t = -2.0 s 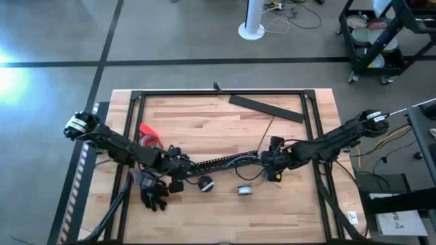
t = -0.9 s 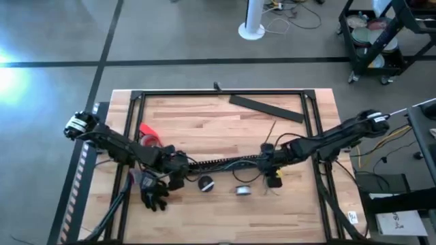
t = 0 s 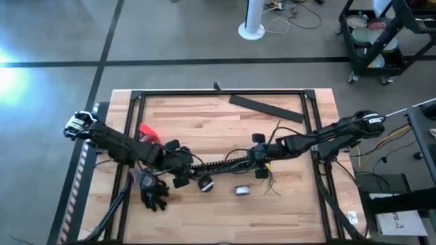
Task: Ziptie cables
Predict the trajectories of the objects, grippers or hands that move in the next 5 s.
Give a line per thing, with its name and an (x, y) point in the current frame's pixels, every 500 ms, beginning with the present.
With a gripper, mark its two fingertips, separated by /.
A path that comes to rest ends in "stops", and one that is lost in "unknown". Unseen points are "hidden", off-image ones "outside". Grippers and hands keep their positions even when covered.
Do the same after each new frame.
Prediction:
flat black duct cover: (266, 109) (266, 109) (266, 109) (266, 109) (266, 109) (266, 109) (266, 109) (266, 109) (266, 110) (262, 116) (259, 122)
left gripper: (204, 170)/(203, 174) (206, 171)/(204, 175) (205, 172)/(204, 176) (206, 172)/(204, 176) (210, 166)/(208, 174) (218, 152)/(220, 162) (219, 141)/(222, 149) (220, 130)/(224, 137) (221, 122)/(225, 128) (221, 125)/(224, 131) (220, 128)/(223, 134)
right gripper: (238, 163)/(239, 167) (242, 163)/(243, 167) (238, 166)/(239, 170) (236, 168)/(237, 172) (242, 161)/(242, 167) (253, 139)/(251, 149) (253, 125)/(251, 135) (253, 111)/(251, 121) (253, 101)/(250, 111) (248, 108)/(246, 118) (243, 115)/(241, 125)

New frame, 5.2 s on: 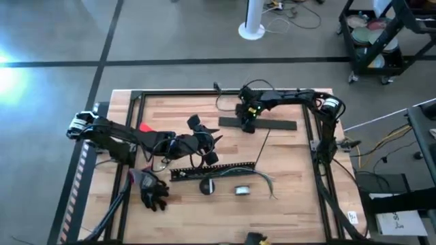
flat black duct cover: (258, 124) (249, 134) (241, 164) (232, 192) (230, 195) (230, 195) (230, 195) (230, 195) (229, 197) (239, 191) (245, 189)
spool of silver wire: (243, 190) (243, 190) (249, 204) (255, 218) hidden hidden hidden hidden hidden hidden hidden
left gripper: (220, 129)/(223, 135) (211, 152)/(213, 160) (205, 163)/(207, 175) (204, 163)/(207, 175) (205, 159)/(207, 169) (205, 150)/(207, 157) (205, 147)/(207, 154) (204, 154)/(206, 164) (199, 166)/(199, 175) (198, 169)/(198, 177) (200, 172)/(199, 180)
right gripper: (241, 118)/(240, 127) (234, 130)/(234, 140) (232, 151)/(233, 160) (232, 168)/(235, 176) (245, 167)/(245, 175) (260, 162)/(258, 173) (256, 163)/(256, 175) (233, 177)/(238, 189) (224, 188)/(229, 200) (231, 188)/(235, 198) (233, 188)/(237, 198)

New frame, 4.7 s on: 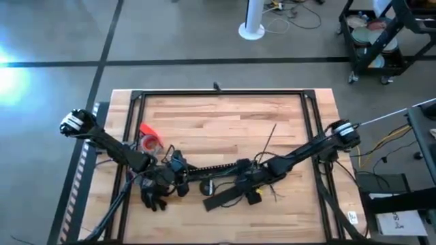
black slotted cable duct: (214, 171) (216, 171) (216, 166) (216, 163) stops
flat black duct cover: (245, 189) (246, 189) (245, 185) (245, 185) (247, 190) (248, 192) (248, 192) (248, 191) (259, 186) (267, 177) (268, 165)
left gripper: (198, 169)/(198, 178) (201, 174)/(200, 181) (206, 168)/(206, 174) (207, 165)/(207, 172) (208, 164)/(207, 171) (207, 165)/(206, 174) (205, 171)/(205, 180) (206, 174)/(204, 182) (205, 173)/(205, 180) (206, 158)/(208, 164) (210, 135)/(211, 140)
right gripper: (235, 186)/(239, 197) (232, 189)/(236, 199) (230, 185)/(233, 195) (227, 186)/(231, 196) (226, 192)/(229, 202) (221, 196)/(225, 206) (215, 197)/(219, 208) (213, 197)/(218, 209) (221, 195)/(226, 206) (224, 183)/(228, 193) (220, 167)/(223, 175)

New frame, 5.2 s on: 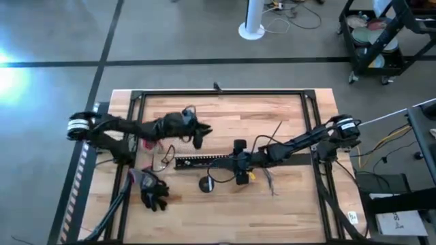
flat black duct cover: (269, 161) (264, 158) (260, 156) (264, 154) (265, 154) (264, 151) (265, 151) stops
left gripper: (211, 126)/(213, 130) (225, 130)/(224, 135) (227, 144)/(225, 148) (224, 148)/(220, 153) (223, 150)/(219, 154) (222, 152)/(217, 157) (224, 153)/(218, 157) (226, 153)/(219, 157) (227, 152)/(219, 157) (228, 151)/(219, 157) (224, 148)/(219, 153)
right gripper: (219, 161)/(221, 167) (216, 158)/(218, 166) (216, 157)/(217, 165) (219, 156)/(220, 164) (221, 155)/(222, 164) (223, 154)/(225, 163) (225, 153)/(227, 163) (228, 153)/(230, 163) stops

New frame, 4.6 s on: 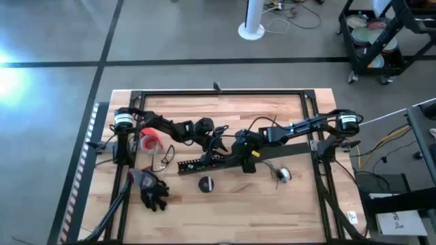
left gripper: (228, 151)/(219, 157) (224, 147)/(219, 153) (216, 146)/(214, 152) (207, 149)/(205, 155) (206, 150)/(205, 157) (208, 150)/(207, 157) (211, 151)/(209, 158) (210, 154)/(208, 160) stops
right gripper: (229, 153)/(230, 163) (229, 154)/(230, 163) (228, 153)/(229, 163) (228, 149)/(229, 159) (239, 147)/(240, 157) (259, 154)/(261, 163) (268, 161)/(274, 169) (267, 164)/(275, 172) (271, 169)/(280, 178) (274, 173)/(285, 182) (274, 173)/(284, 181)

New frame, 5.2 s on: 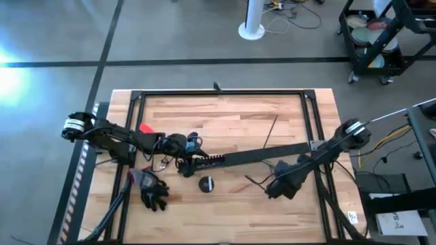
left gripper: (209, 156)/(207, 163) (211, 157)/(208, 163) (210, 155)/(208, 163) (209, 157)/(207, 165) (210, 158)/(208, 165) (215, 155)/(214, 163) (224, 154)/(222, 162) (227, 154)/(225, 161) stops
right gripper: (273, 172)/(283, 180) (251, 159)/(253, 167) (231, 158)/(233, 166) (227, 156)/(229, 165) (227, 155)/(228, 164) (227, 153)/(228, 163) (228, 152)/(230, 162) (229, 152)/(231, 161) (231, 152)/(232, 162) stops

